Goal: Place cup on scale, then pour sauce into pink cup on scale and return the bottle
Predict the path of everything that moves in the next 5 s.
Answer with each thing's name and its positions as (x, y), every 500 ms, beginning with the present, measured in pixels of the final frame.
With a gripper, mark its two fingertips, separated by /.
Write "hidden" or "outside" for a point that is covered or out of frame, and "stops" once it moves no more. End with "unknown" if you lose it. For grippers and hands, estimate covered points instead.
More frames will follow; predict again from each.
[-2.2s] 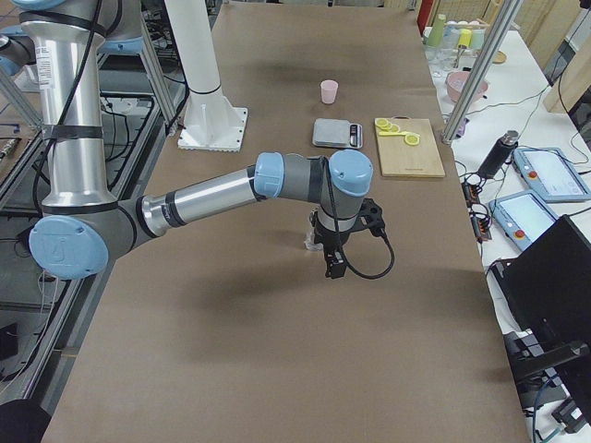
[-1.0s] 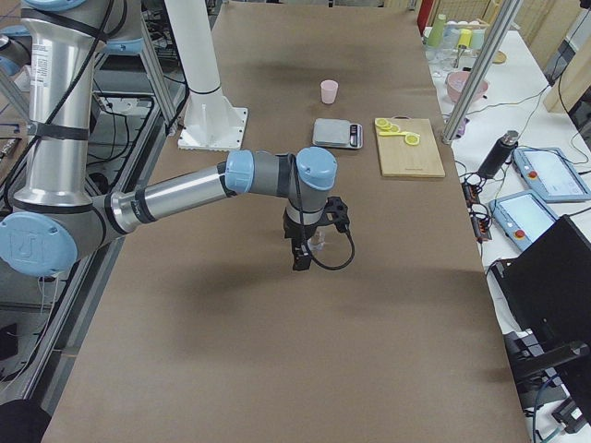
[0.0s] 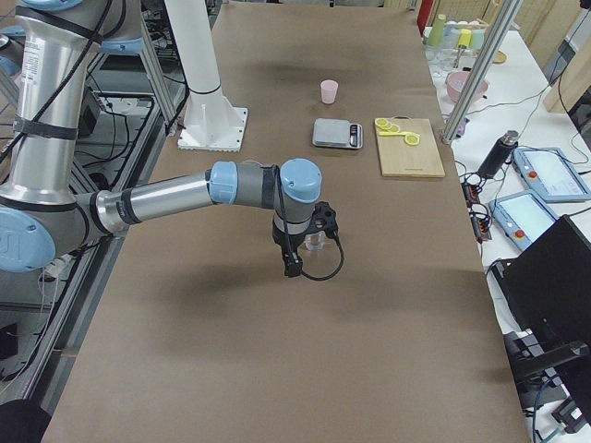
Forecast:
pink plastic cup: (329, 91) (329, 91) (329, 91) (329, 91) (329, 91) (329, 91) (329, 92) (330, 94) (332, 102) (335, 113) (335, 116)
robot's left gripper: (335, 0)/(333, 9) (336, 20)/(335, 27) (330, 49)/(329, 56) (326, 71)/(326, 79) (326, 73)/(326, 82) (328, 77)/(328, 85) (328, 84)/(328, 86) (330, 87)/(330, 87) (337, 92)/(337, 92) (336, 106)/(336, 106) (332, 111)/(332, 111)
robot's right gripper: (279, 244)/(288, 273) (281, 245)/(291, 275) (285, 248)/(296, 277) (286, 252)/(297, 281) (287, 256)/(297, 285) (288, 263)/(300, 293) (289, 264)/(301, 293) (290, 263)/(302, 292) (290, 262)/(302, 291) (290, 257)/(302, 286) (289, 257)/(301, 286)

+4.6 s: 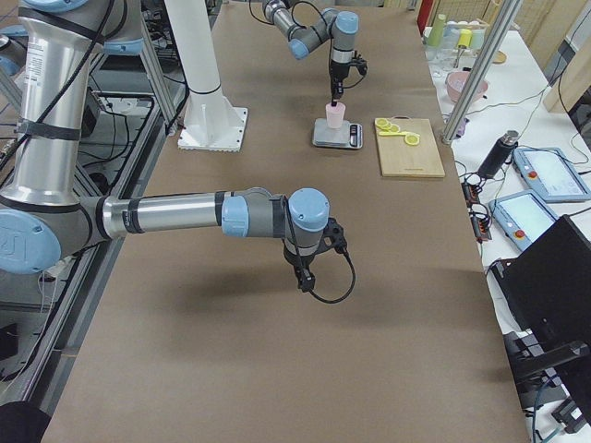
robot's left gripper: (334, 108)/(335, 108) (332, 111)/(332, 112) (333, 105)/(335, 111) (335, 87)/(339, 96) (336, 83)/(339, 91) (336, 77)/(341, 85) (339, 72)/(344, 80) stops
robot's right gripper: (290, 257)/(302, 286) (289, 257)/(301, 285) (289, 254)/(301, 283) (284, 261)/(299, 289) (286, 272)/(306, 294) (298, 247)/(319, 267) (298, 234)/(317, 254) (301, 227)/(319, 246) (303, 224)/(321, 242) (306, 224)/(325, 241) (311, 219)/(330, 236)

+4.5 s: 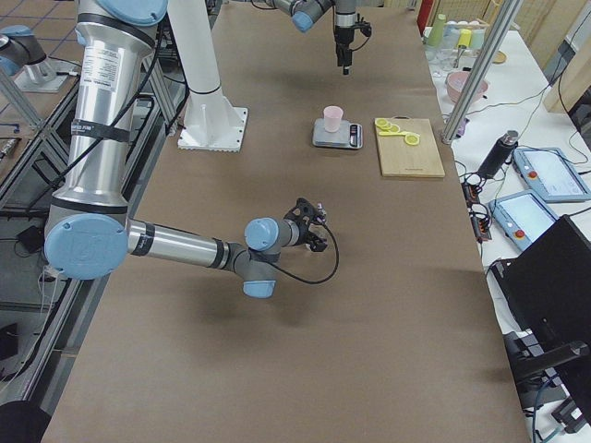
clear glass sauce bottle with metal spout: (317, 230) (318, 230) (319, 230) (320, 230) (329, 207) (339, 181) (341, 155) (334, 135) stops
robot's left gripper: (341, 69)/(346, 77) (341, 69)/(347, 77) (342, 68)/(348, 76) (342, 68)/(348, 76) (344, 65)/(350, 73) (349, 58)/(356, 66) (354, 46)/(359, 54) (356, 33)/(358, 42) (355, 21)/(355, 31) stops
robot's right gripper: (306, 224)/(325, 241) (311, 219)/(329, 236) (315, 223)/(332, 239) (318, 225)/(331, 236) (325, 212)/(338, 223) (341, 182)/(353, 192) (340, 153)/(351, 161) (330, 139)/(340, 142) stops

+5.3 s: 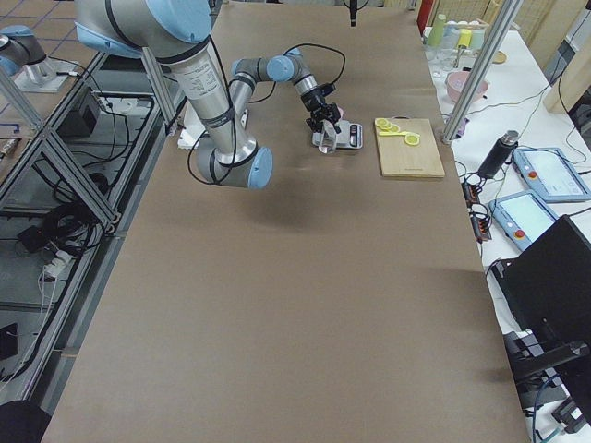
clear glass sauce bottle with metal spout: (330, 133) (332, 128) (334, 125) (336, 123) (337, 120) (336, 123) (332, 131) (334, 149) (340, 175) (336, 198) (332, 221)
robot's right gripper: (328, 141)/(339, 135) (332, 137)/(344, 129) (335, 135)/(348, 125) (337, 131)/(350, 121) (338, 129)/(351, 119) (330, 135)/(343, 126) (324, 140)/(337, 136) (332, 151)/(345, 155) (336, 178)/(350, 185) (335, 205)/(349, 215) (331, 222)/(344, 235)

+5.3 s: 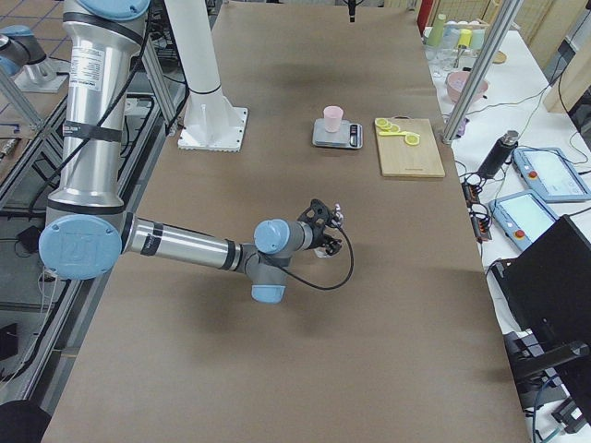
clear glass sauce bottle with metal spout: (329, 235) (325, 247) (322, 253) (319, 255) (317, 258) (317, 258) (317, 258) (317, 258) (317, 258) (317, 258) hidden
robot's left gripper: (354, 15)/(353, 24) (354, 14)/(353, 24) (354, 14)/(353, 23) (353, 13)/(353, 22) (353, 13)/(353, 22) (353, 13)/(353, 22) (353, 12)/(353, 22) (352, 13)/(352, 22) (353, 13)/(353, 23) (356, 7)/(353, 17) outside/(352, 4)
robot's right gripper: (326, 230)/(339, 243) (324, 243)/(338, 255) (321, 245)/(334, 258) (319, 245)/(332, 258) (311, 246)/(330, 263) (292, 261)/(311, 282) (291, 289)/(304, 317) (313, 306)/(321, 337) (333, 306)/(345, 337) (341, 302)/(357, 333) (337, 300)/(354, 331)

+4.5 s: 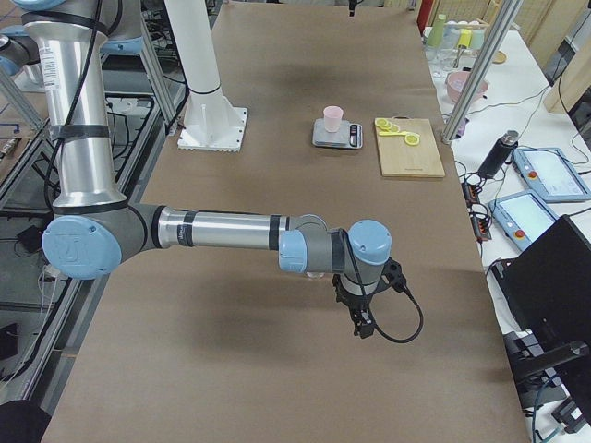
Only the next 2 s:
robot's left gripper: (356, 7)/(353, 18) outside/(352, 4) outside/(345, 0) stops
robot's right gripper: (341, 303)/(357, 333) (337, 300)/(354, 331) (323, 301)/(339, 331) (314, 302)/(331, 332) (306, 305)/(321, 336)

